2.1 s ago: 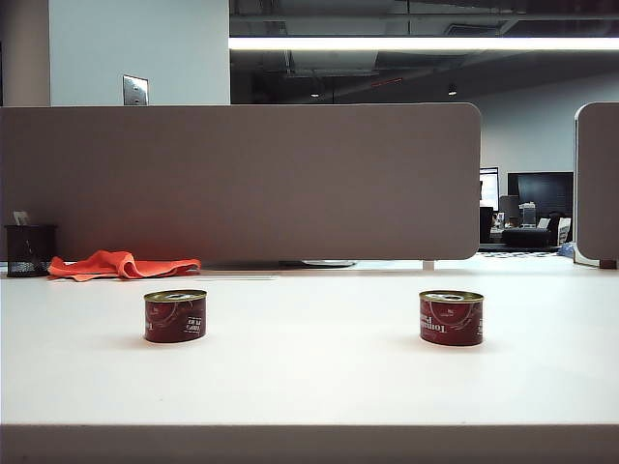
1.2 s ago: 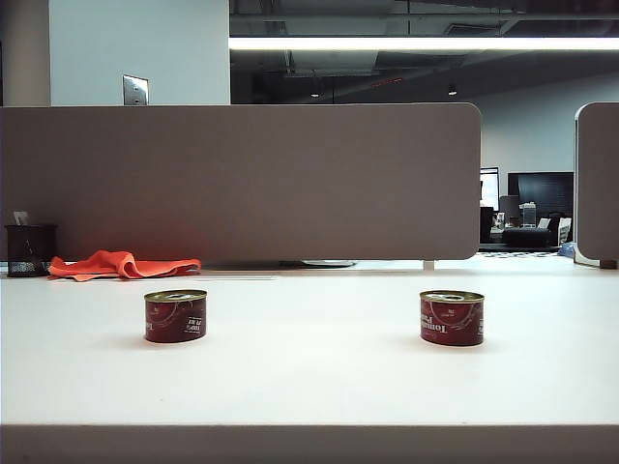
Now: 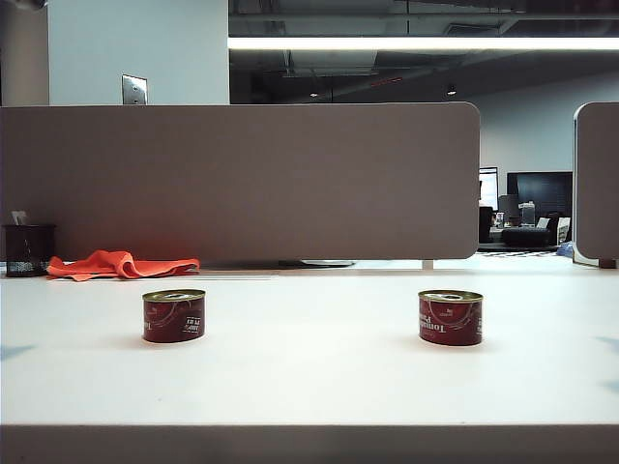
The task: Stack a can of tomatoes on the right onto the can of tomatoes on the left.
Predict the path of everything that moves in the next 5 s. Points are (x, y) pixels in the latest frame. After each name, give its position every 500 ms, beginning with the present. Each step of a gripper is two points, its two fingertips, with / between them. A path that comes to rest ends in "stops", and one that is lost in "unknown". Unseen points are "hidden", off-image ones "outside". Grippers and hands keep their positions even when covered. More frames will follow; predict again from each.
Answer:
dark red tomato paste can: (452, 318) (452, 318) (452, 318) (453, 318) (455, 318) (458, 318) (457, 316) (385, 268) (220, 163) (183, 238) (173, 258)
robot's right gripper: outside (488, 62)/(550, 67) (442, 164)/(515, 168) (421, 242)/(498, 249) (425, 293)/(505, 298) (426, 300)/(507, 305) (439, 308)/(495, 311) (405, 267)/(455, 274) (207, 150)/(256, 160) (167, 240)/(219, 236) (150, 248)/(208, 243)

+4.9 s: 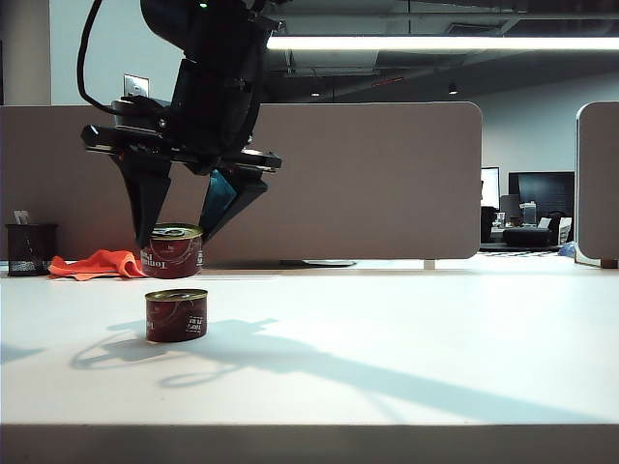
dark red tomato paste can: (172, 251) (175, 275) stops
robot's right gripper: (151, 247)/(207, 243) (149, 259)/(214, 253) (234, 95)/(258, 99) outside outside outside outside outside outside outside outside

